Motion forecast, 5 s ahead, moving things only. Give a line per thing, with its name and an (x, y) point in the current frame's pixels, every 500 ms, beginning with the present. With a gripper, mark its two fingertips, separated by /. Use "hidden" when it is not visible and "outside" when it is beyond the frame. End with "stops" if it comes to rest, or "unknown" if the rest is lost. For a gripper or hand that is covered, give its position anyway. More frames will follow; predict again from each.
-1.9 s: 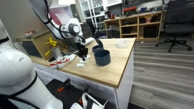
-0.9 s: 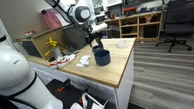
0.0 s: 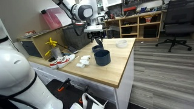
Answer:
gripper: (102, 42)/(93, 42) (102, 43)/(93, 42) (101, 45)/(93, 44) (101, 48)/(94, 45) (101, 50)/(96, 46) (101, 51)/(97, 47) (101, 53)/(97, 49) (102, 54)/(98, 50) (102, 54)/(99, 50) (103, 57)/(99, 53) (103, 57)/(100, 54)

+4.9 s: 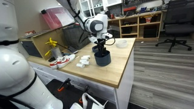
dark blue container: (103, 58) (104, 59) (106, 56) (106, 58) (104, 61) (103, 62) (102, 61) (101, 58) (100, 56) (100, 56) (104, 57)
gripper: (103, 57)/(100, 53) (102, 57)/(100, 55) (104, 53)/(104, 52) (104, 52)/(103, 52) (101, 58)/(101, 57) (101, 58)/(101, 58) (100, 57)/(100, 57) (99, 53)/(99, 53) (97, 52)/(97, 52) (97, 52)/(96, 52) (102, 51)/(101, 51)

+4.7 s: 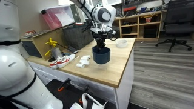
dark blue container: (101, 55) (106, 58) (107, 59) (107, 59) (107, 59) (104, 58) stops
gripper: (98, 52)/(98, 52) (104, 52)/(102, 50) (106, 50)/(101, 48) (110, 50)/(101, 48) (114, 53)/(104, 53) (113, 54)/(103, 55) (113, 49)/(103, 51) (112, 47)/(102, 48) (108, 49)/(98, 50) (106, 53)/(97, 54) (108, 54)/(99, 54)

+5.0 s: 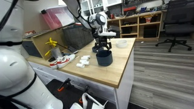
gripper: (108, 54)/(99, 54) (109, 54)/(102, 55) (110, 54)/(104, 56) (110, 55)/(105, 57) (109, 54)/(103, 58) (108, 53)/(103, 56) (108, 57)/(103, 60) (110, 60)/(104, 63) (110, 61)/(107, 63) (108, 62)/(108, 62) (107, 59)/(107, 59)

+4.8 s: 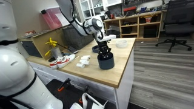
gripper: (107, 60)/(107, 60) (107, 59)/(106, 60) (109, 61)/(103, 63) (110, 61)/(104, 63) (109, 62)/(108, 62) (104, 60)/(104, 60) (103, 56)/(103, 56) (105, 52)/(104, 52) (108, 49)/(101, 50) (116, 50)/(105, 52) (118, 59)/(109, 60)

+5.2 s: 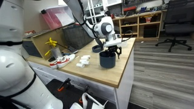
dark blue container: (108, 60) (105, 57) (103, 49) (100, 45) (99, 47) (95, 51) (92, 55) (90, 54) (99, 55) (105, 56) (106, 56)
gripper: (119, 59)/(112, 60) (114, 57)/(113, 58) (111, 49)/(111, 49) (108, 40)/(107, 40) (108, 49)/(108, 49) (108, 57)/(107, 57) (101, 60)/(100, 60) (98, 60)/(97, 60) (107, 59)/(107, 59) (114, 57)/(114, 57) (117, 56)/(112, 57)

